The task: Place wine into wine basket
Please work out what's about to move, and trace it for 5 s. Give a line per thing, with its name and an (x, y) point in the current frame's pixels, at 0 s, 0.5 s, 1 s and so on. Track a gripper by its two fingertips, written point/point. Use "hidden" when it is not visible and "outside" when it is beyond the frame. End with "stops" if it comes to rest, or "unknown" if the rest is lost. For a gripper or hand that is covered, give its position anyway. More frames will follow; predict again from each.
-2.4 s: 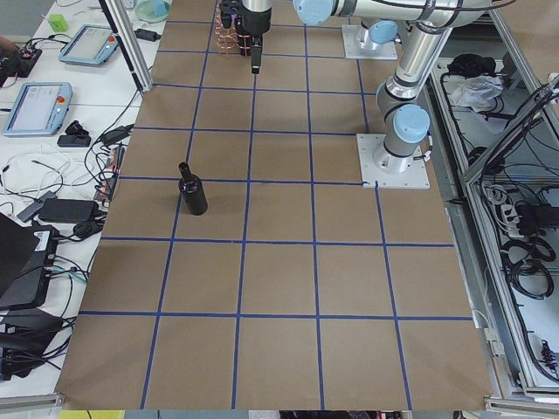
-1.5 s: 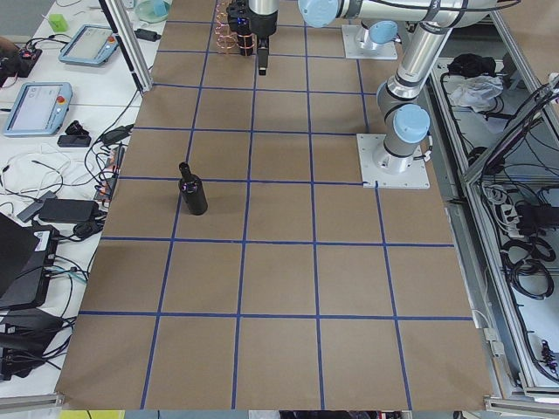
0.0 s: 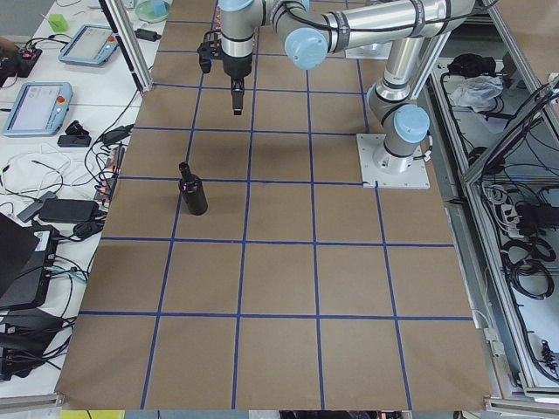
dark wine bottle: (192, 191) (192, 191) (192, 191) (192, 191) (192, 191) (193, 191) (193, 190) (194, 188) (196, 159) (212, 131) (236, 103)
robot's left gripper: (236, 116)/(236, 95) (210, 152)/(214, 129) (192, 169)/(199, 147) (184, 180)/(192, 157) (183, 183)/(189, 165) (181, 185)/(187, 166) (184, 182)/(188, 169) (187, 177)/(190, 169) (191, 137)/(193, 130) (214, 92)/(214, 85) (243, 66)/(243, 60)

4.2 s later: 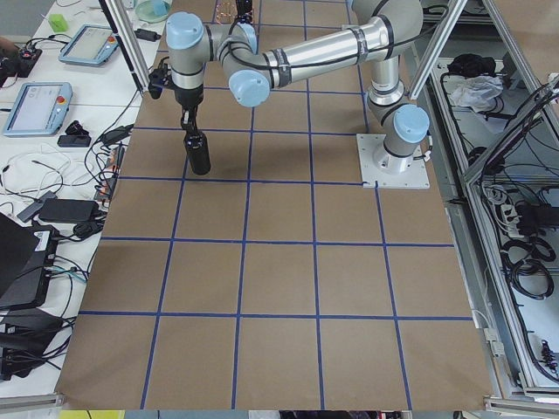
dark wine bottle: (197, 149) (221, 121) (245, 93) (258, 81) (260, 83) (263, 86) stops
robot's left gripper: (196, 119)/(197, 112) (225, 80)/(225, 73) (250, 64)/(250, 58) (257, 66)/(257, 60) (258, 68)/(258, 63) (261, 72)/(261, 66) (260, 72)/(261, 65) (256, 62)/(256, 46) (242, 65)/(239, 46) (237, 82)/(233, 62) (241, 92)/(237, 71)
robot's right gripper: outside outside outside outside outside outside outside outside outside outside (257, 20)/(260, 8)

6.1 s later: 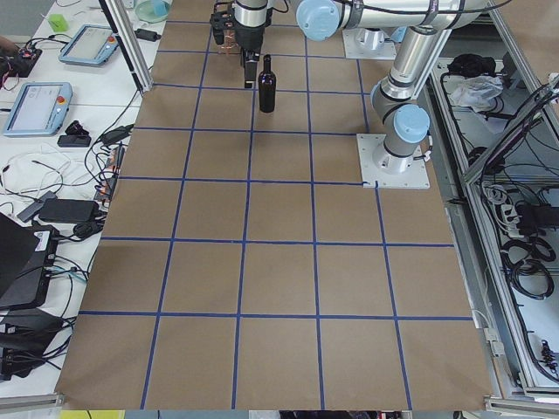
dark wine bottle: (266, 88) (267, 88) (267, 89) (267, 89) (269, 64) (271, 38) (270, 18) (266, 5) hidden hidden hidden
robot's left gripper: (248, 88)/(244, 67) (248, 88)/(245, 67) (248, 88)/(245, 67) (249, 88)/(245, 68) (249, 87)/(246, 67) (249, 87)/(246, 67) (249, 85)/(246, 65) (249, 84)/(246, 64) (251, 80)/(249, 60) (255, 71)/(254, 52) (256, 69)/(257, 50)
robot's right gripper: (256, 60)/(259, 47) (260, 67)/(262, 55) (263, 68)/(264, 61) (264, 68)/(265, 63) (263, 62)/(264, 57) (263, 25)/(263, 21) outside outside outside outside outside

